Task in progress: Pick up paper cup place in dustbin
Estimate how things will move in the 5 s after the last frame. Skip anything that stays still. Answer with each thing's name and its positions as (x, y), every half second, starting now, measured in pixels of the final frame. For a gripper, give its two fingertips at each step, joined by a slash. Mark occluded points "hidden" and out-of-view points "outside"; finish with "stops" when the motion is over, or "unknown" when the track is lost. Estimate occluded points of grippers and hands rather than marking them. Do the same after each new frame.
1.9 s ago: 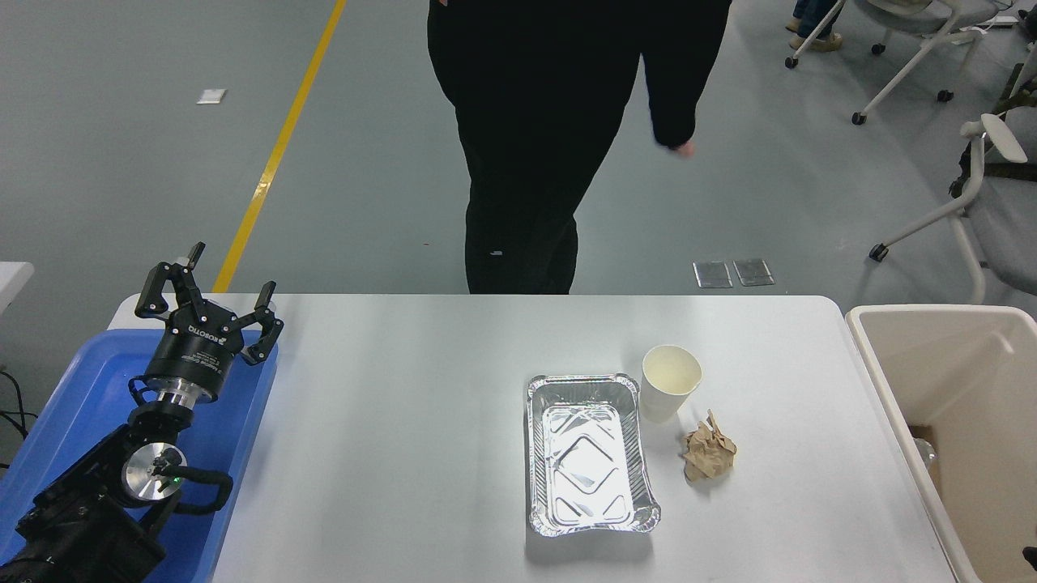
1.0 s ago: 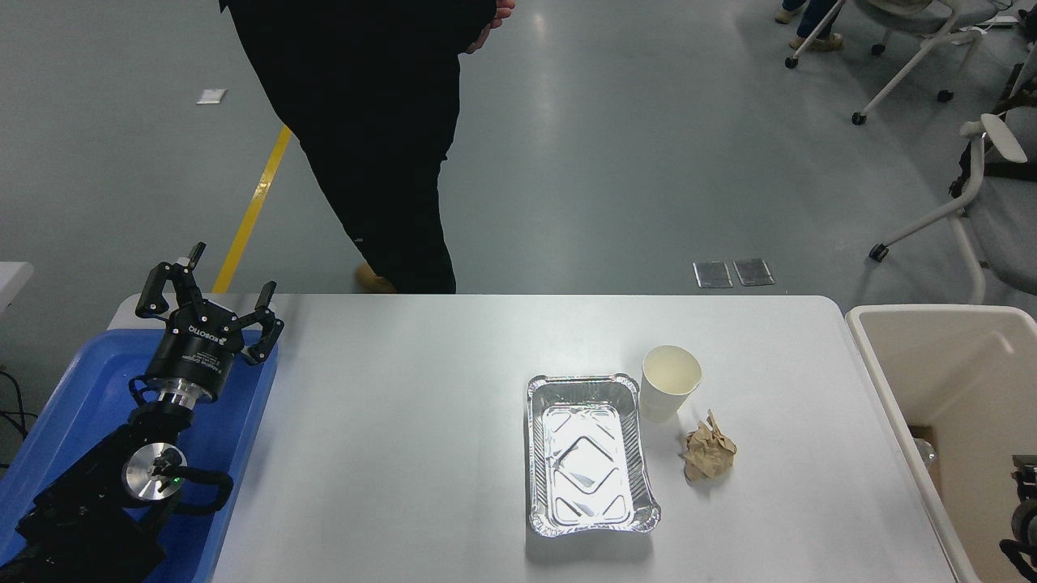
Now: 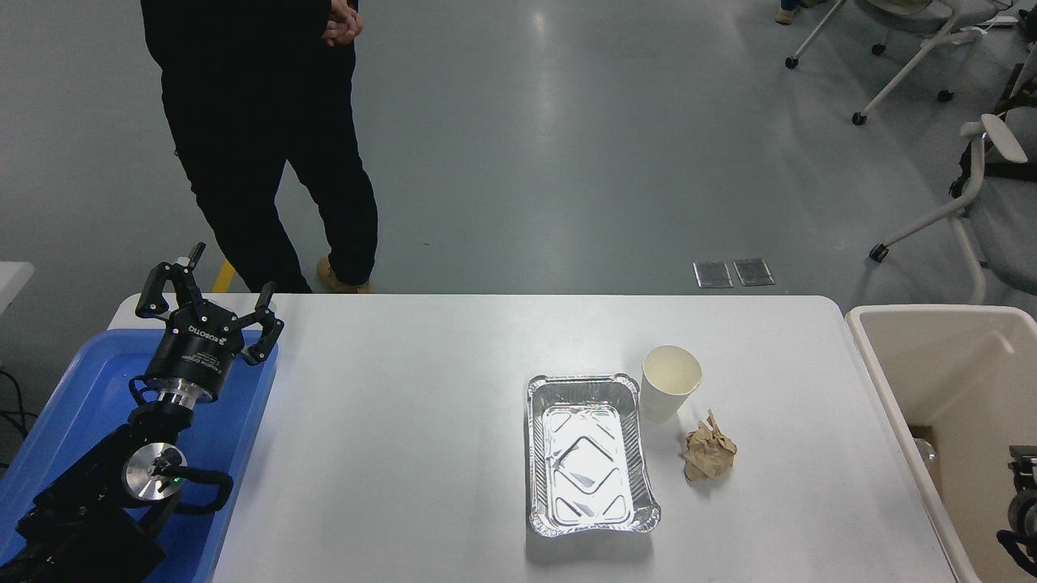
robot's right gripper: (1019, 471)/(1031, 540) (1017, 467)/(1029, 536) (1016, 469)/(1029, 538) outside (1018, 181)/outside (846, 135)/(912, 176) (744, 195)/(826, 229) (711, 270)/(796, 285) (699, 320)/(770, 328) (701, 359)/(766, 370) (695, 373)/(757, 386)

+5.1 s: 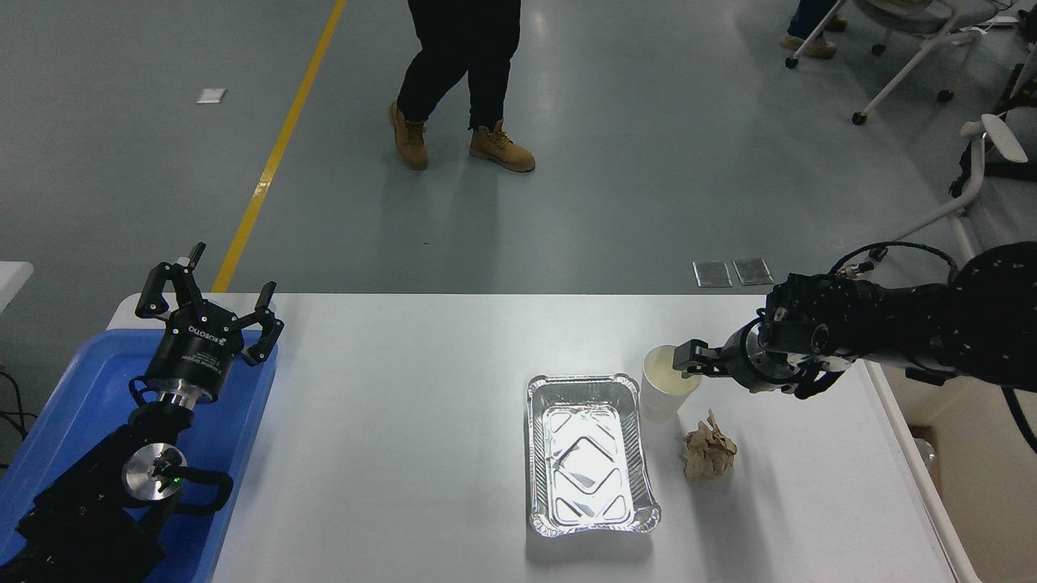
white paper cup: (669, 382) (669, 382) (684, 338) (717, 239) (748, 135) (838, 92) (991, 174) hidden (1005, 441) (998, 442) hidden
robot's right gripper: (693, 376)/(749, 389) (704, 387)/(704, 387) (712, 346)/(712, 346) (752, 247)/(752, 247) (771, 142)/(771, 142) (862, 98)/(862, 98) (1029, 180)/(1029, 180) outside outside (1004, 438)/outside (980, 377)/(1033, 433)

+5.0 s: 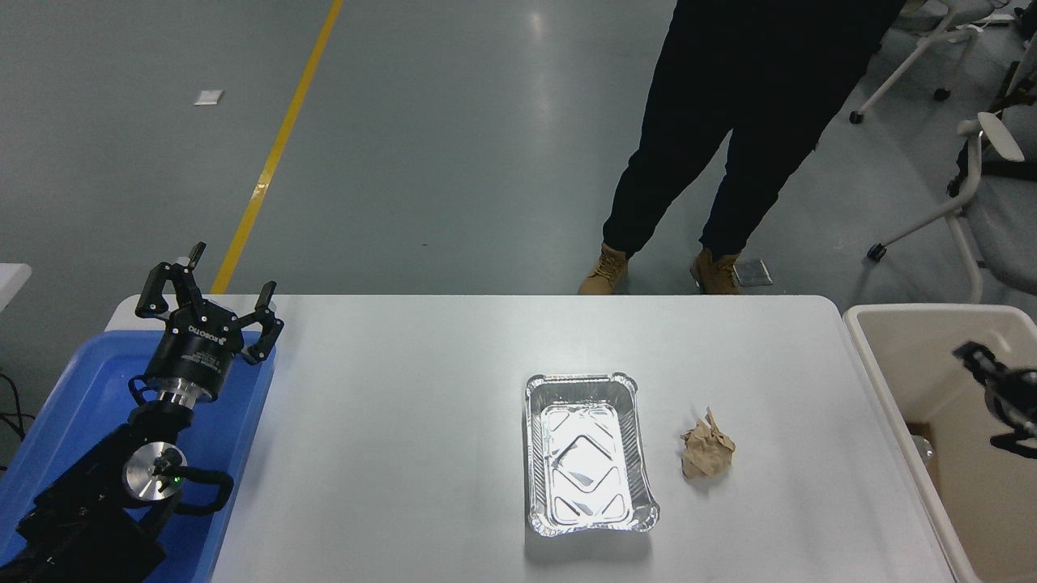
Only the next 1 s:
robot's right gripper: (978, 374)/(1032, 429) (866, 225)/(929, 262) (734, 237)/(810, 256)

